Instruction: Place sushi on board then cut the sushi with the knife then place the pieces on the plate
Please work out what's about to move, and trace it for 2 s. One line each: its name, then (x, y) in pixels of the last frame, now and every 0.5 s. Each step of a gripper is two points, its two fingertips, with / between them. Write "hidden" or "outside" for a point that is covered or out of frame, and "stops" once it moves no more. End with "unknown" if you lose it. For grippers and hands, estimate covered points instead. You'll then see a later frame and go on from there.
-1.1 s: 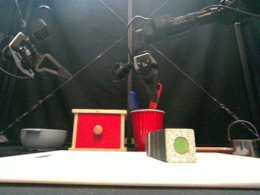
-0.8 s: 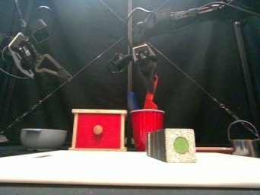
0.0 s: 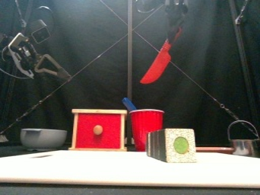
red plastic knife: (161, 60) (161, 56) (154, 63) (151, 75) (149, 85)
left gripper: (71, 78)/(69, 80) (77, 62)/(74, 66) (80, 44)/(77, 49) (94, 65)/(91, 73) (105, 83)/(104, 96)
right gripper: (171, 44)/(169, 42) (178, 44)/(176, 42) (180, 55)/(179, 54) (177, 67)/(176, 65) (174, 76)/(173, 74)

